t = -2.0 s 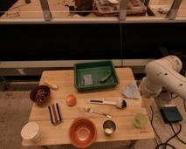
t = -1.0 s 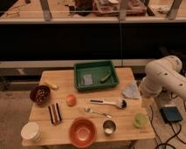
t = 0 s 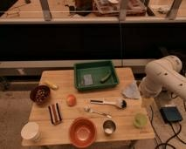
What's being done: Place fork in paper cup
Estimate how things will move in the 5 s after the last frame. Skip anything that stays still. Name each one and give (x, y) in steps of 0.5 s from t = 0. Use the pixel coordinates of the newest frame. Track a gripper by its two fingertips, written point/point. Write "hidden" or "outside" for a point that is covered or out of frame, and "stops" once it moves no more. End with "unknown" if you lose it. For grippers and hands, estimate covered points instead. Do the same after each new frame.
robot's right gripper: (143, 105)/(139, 88) (142, 105)/(137, 88) (129, 107)/(123, 90) (129, 107)/(123, 90) (117, 110)/(111, 93) (102, 113)/(99, 97) (99, 116)/(96, 100) (99, 116)/(96, 100) (95, 116)/(93, 100) (95, 119)/(93, 104) (94, 119)/(93, 106)

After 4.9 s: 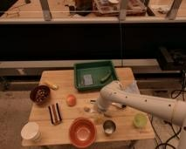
metal fork: (97, 112) (97, 116) (97, 116) (98, 110) (98, 106) stops
robot's right gripper: (95, 119)/(94, 105) (93, 117)/(93, 108) (93, 114)/(92, 111) (93, 112)/(93, 109) (92, 103)/(92, 99) (91, 102)/(89, 89) (93, 112)/(92, 93) (95, 115)/(95, 98) (96, 115)/(97, 98) (96, 113)/(97, 103) (96, 113)/(97, 103)

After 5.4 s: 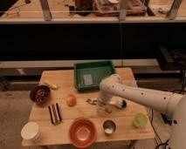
metal fork: (99, 106) (99, 106) (98, 106) (97, 106) (96, 103) (89, 98) (80, 94) (73, 95) (63, 97) (48, 101) (28, 109)
robot's right gripper: (97, 112)/(98, 101) (97, 110)/(99, 100) (94, 108)/(96, 98) (93, 103)/(93, 101) (92, 101)/(92, 100) (88, 94)/(88, 93) (76, 92)/(75, 91) (73, 92)/(73, 91) (71, 94)/(70, 93) (44, 102)/(44, 100) (20, 113)/(19, 111)

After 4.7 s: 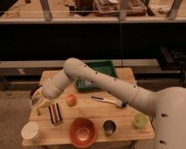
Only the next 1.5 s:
metal fork: (35, 105) (24, 112) (26, 119) (28, 123)
robot's right gripper: (32, 106)/(31, 104) (18, 115)/(17, 113) (17, 122)/(16, 121) (16, 125)/(15, 124)

